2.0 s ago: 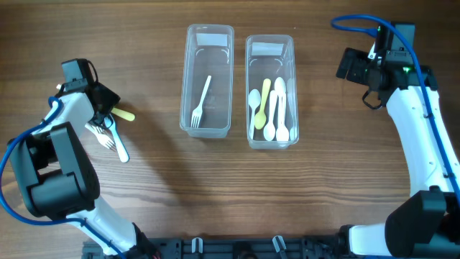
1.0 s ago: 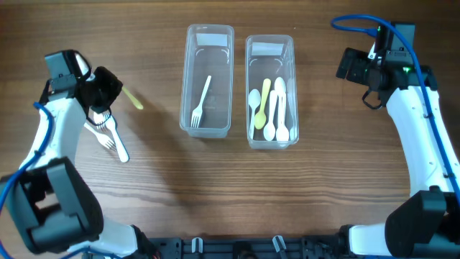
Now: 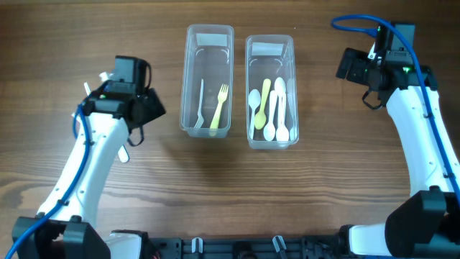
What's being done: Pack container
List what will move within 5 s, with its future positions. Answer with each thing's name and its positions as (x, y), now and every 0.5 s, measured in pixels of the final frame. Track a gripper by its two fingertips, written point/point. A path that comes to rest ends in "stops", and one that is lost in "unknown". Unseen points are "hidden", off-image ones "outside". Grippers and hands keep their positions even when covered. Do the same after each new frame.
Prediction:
light blue plastic fork: (117, 138) (117, 138) (106, 121) (91, 100) (80, 78) stops
white plastic fork: (95, 132) (95, 132) (95, 132) (95, 132) (95, 132) (96, 131) (95, 135) (101, 134) (120, 115) (123, 117) (128, 122)
robot's left gripper: (126, 119)/(152, 106) (100, 133)/(117, 115) (110, 128)/(126, 114) (111, 127)/(123, 118) (113, 123)/(128, 111) (83, 133)/(97, 113) (91, 148)/(102, 131) (97, 144)/(97, 144) (96, 106)/(108, 95) (105, 114)/(119, 104) (109, 129)/(122, 120)

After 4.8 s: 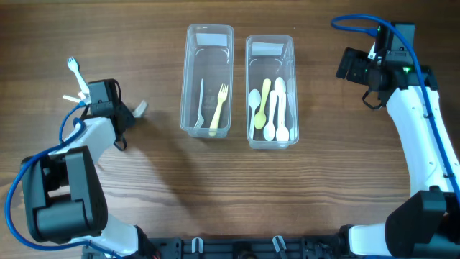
white plastic fork: (127, 121) (128, 123) (128, 123) hidden (118, 109) (120, 110) (125, 118) (169, 78) (209, 91) (215, 97) (215, 97)
robot's left gripper: (106, 123)/(121, 113) (106, 117)/(119, 107) (107, 103)/(138, 105) (128, 123)/(147, 128) (124, 114)/(143, 118) (117, 110)/(136, 114) (128, 118)/(129, 118) (160, 68)/(160, 68) (192, 79)/(212, 79) (78, 118)/(101, 96) (84, 110)/(96, 89)

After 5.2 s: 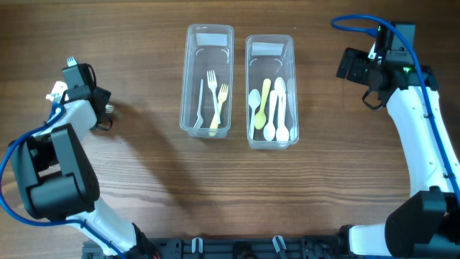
light blue plastic fork: (80, 78) (80, 78) (80, 78) (80, 78) (80, 78) hidden hidden hidden hidden hidden (66, 87)
white plastic fork: (89, 104) (88, 110) (89, 117) (99, 88) (206, 94) stops
robot's left gripper: (87, 116)/(97, 96) (84, 131)/(96, 112) (91, 125)/(91, 125) (112, 63)/(112, 63) (194, 70)/(217, 75) (93, 36)/(124, 25) (83, 75)/(108, 61) (74, 88)/(96, 69) (68, 85)/(85, 61) (34, 88)/(53, 60) (43, 103)/(59, 77)

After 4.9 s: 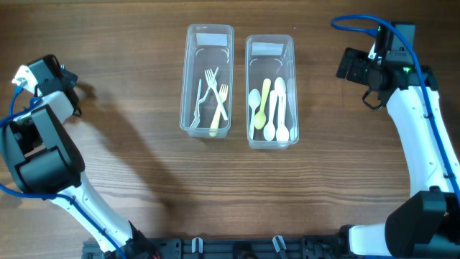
light blue plastic fork: (66, 87) (66, 87) hidden hidden hidden (47, 98) (55, 98) (76, 95) (80, 95) stops
robot's left gripper: (42, 103)/(58, 77) (46, 104)/(62, 82) (50, 107)/(72, 85) (38, 135)/(55, 109) (44, 102)/(72, 85) (36, 108)/(55, 96) (50, 99)/(50, 99) (66, 104)/(74, 99) (73, 102)/(81, 91) (79, 103)/(88, 89) (77, 101)/(84, 89)

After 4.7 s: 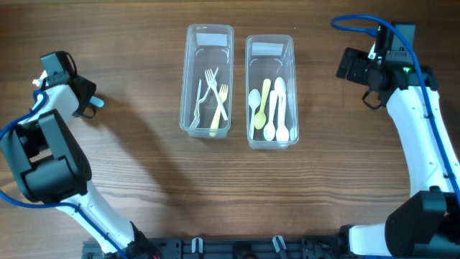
light blue plastic fork: (80, 95) (81, 97) (82, 99) (83, 99) (82, 100) (80, 104) (113, 86) (174, 86) (213, 102) stops
white plastic fork: (206, 94) (206, 94) (206, 94) (206, 94) (206, 94) (206, 94) (206, 94) (208, 87) (210, 80) stops
robot's left gripper: (79, 102)/(86, 90) (77, 99)/(81, 93) (73, 93)/(74, 92) (80, 106)/(89, 92) (71, 105)/(78, 91) (75, 107)/(76, 106) (94, 76)/(94, 75) (201, 71)/(205, 71) (124, 44)/(158, 35) (98, 58)/(130, 44) (98, 58)/(130, 44)
robot's right gripper: (345, 62)/(382, 72) (345, 62)/(382, 72) (345, 62)/(382, 72) (345, 62)/(382, 72) (345, 62)/(382, 72) (345, 62)/(382, 72) (346, 62)/(382, 72) (345, 62)/(382, 72) (346, 62)/(382, 72) (345, 62)/(382, 72) (355, 51)/(406, 56)

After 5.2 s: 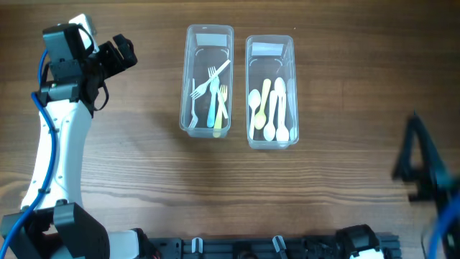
robot's left gripper: (98, 58)/(130, 44) (98, 58)/(130, 44) (98, 58)/(130, 44) (98, 58)/(130, 44) (83, 58)/(120, 44) (5, 192)/(75, 195) (94, 143)/(133, 136) (112, 147)/(147, 141) stops
robot's right gripper: (413, 109)/outside (342, 125)/(383, 124) (327, 132)/(365, 131) stops

